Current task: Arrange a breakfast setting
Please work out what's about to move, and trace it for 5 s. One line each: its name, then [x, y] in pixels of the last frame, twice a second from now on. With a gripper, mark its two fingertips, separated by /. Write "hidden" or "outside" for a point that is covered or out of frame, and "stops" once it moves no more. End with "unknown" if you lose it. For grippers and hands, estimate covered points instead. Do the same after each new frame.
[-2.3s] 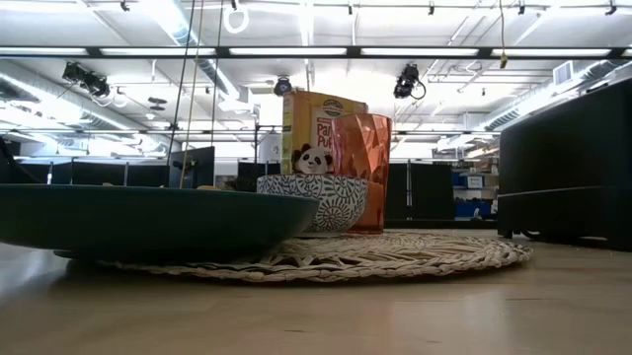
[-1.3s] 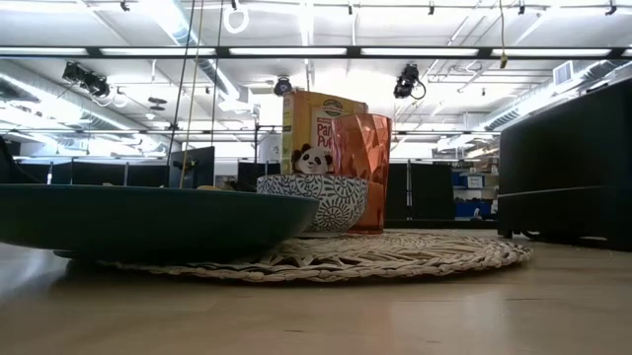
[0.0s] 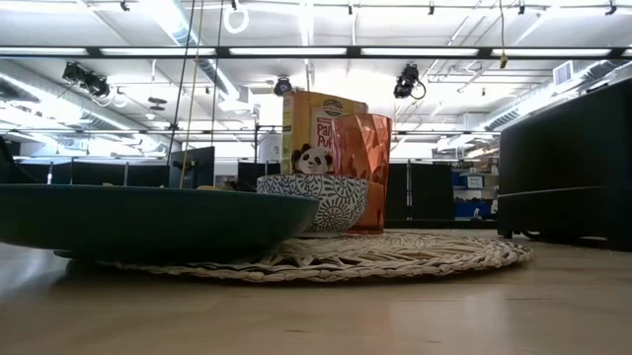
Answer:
iridescent metal spoon: hidden hidden hidden hidden hidden hidden [278, 86] [303, 91] [313, 89] [352, 84] [438, 125]
robot's left gripper: outside outside outside outside outside [105, 6]/[103, 6] [192, 65]/[191, 66] [221, 74]/[220, 75] [228, 71]/[227, 72] [217, 52]/[200, 69] [167, 15]/[154, 20]
robot's right gripper: outside outside outside outside outside outside/[259, 7] [263, 48]/[275, 70] [272, 85]/[279, 97] [276, 95]/[277, 98] [293, 99]/[293, 100] [418, 129]/[420, 130]

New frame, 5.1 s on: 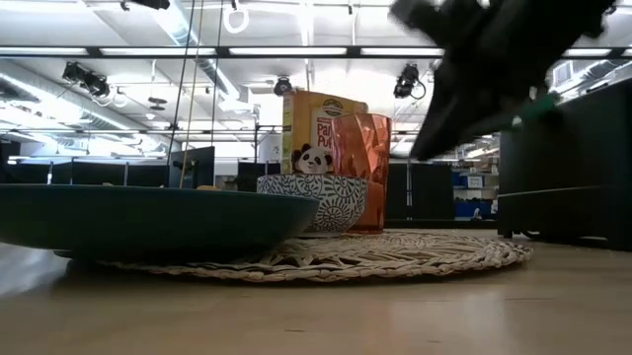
iridescent metal spoon: [456, 136] [444, 190] [440, 224] [441, 237] stops
dark teal plate: [146, 223] [146, 223] [141, 223] [135, 223] stops
robot's left gripper: [168, 8]/[160, 9] outside outside [158, 16]/[158, 5] [148, 65]/[153, 61] [164, 119]/[174, 118] [167, 150]/[180, 151] [165, 177]/[179, 181] [157, 193]/[166, 198] [151, 193]/[154, 198] [148, 198]/[152, 203]
robot's right gripper: [414, 153]/[416, 154] [419, 213]/[421, 213] [421, 238]/[428, 239] [411, 207]/[432, 209] [382, 94]/[400, 102] outside [364, 0]/[367, 36] [391, 54]/[394, 82] [401, 68]/[403, 98] [396, 70]/[402, 100] [401, 64]/[407, 97]

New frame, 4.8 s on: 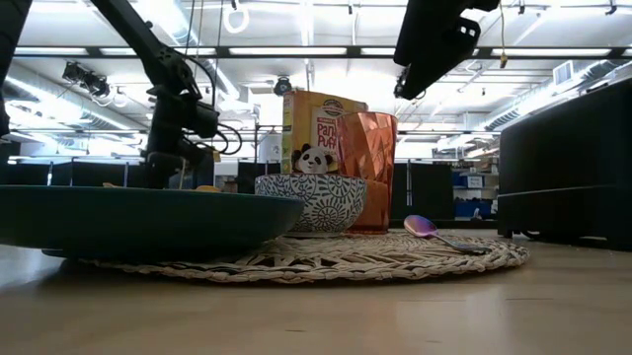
red apple: hidden hidden hidden hidden hidden hidden hidden hidden [167, 158] [208, 60] [229, 3]
robot's left gripper: [148, 195]/[152, 200] [149, 197]/[153, 202] [153, 190]/[161, 193] [149, 202]/[155, 206] [153, 187]/[162, 189] [149, 186]/[158, 188] [151, 199]/[167, 203] [147, 211]/[166, 216] [152, 174]/[170, 177] [219, 67]/[233, 39] [242, 11]/outside
robot's right gripper: [398, 66]/[405, 98] [403, 62]/[408, 96] [405, 61]/[410, 96] [408, 59]/[412, 95] [415, 54]/[418, 96] [418, 52]/[421, 95] [419, 51]/[422, 95] [430, 42]/[429, 92] [424, 21]/[422, 63] outside outside

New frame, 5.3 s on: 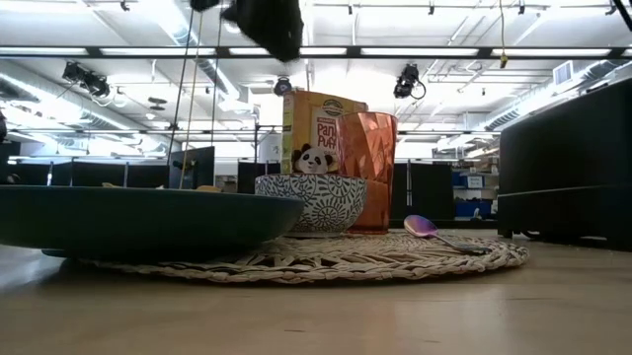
robot's right gripper: [226, 26]/outside outside outside outside outside outside outside outside outside outside outside

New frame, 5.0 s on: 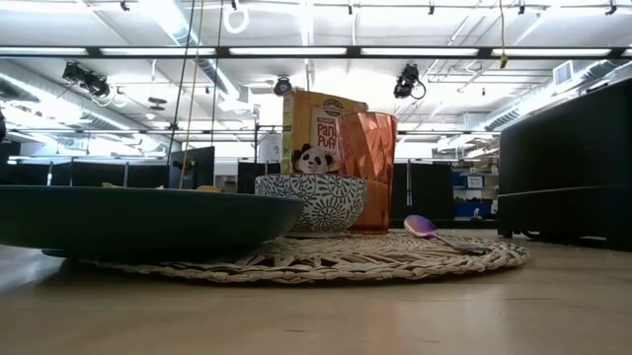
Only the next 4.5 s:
red apple: hidden hidden hidden hidden [261, 39] [257, 84] [241, 154] [246, 177] [250, 195] [250, 187]
robot's left gripper: outside outside outside [126, 53]/[103, 23] [117, 103]/[94, 82] [124, 98]/[103, 73] [129, 94]/[108, 68] [103, 91]/[79, 68] [117, 63]/[90, 35] [120, 61]/[93, 33]
robot's right gripper: outside outside outside outside [290, 23]/[291, 23] [278, 59]/[278, 59] [259, 122]/[259, 122] [264, 155]/[264, 155] [267, 173]/[267, 173] [265, 169]/[265, 169]

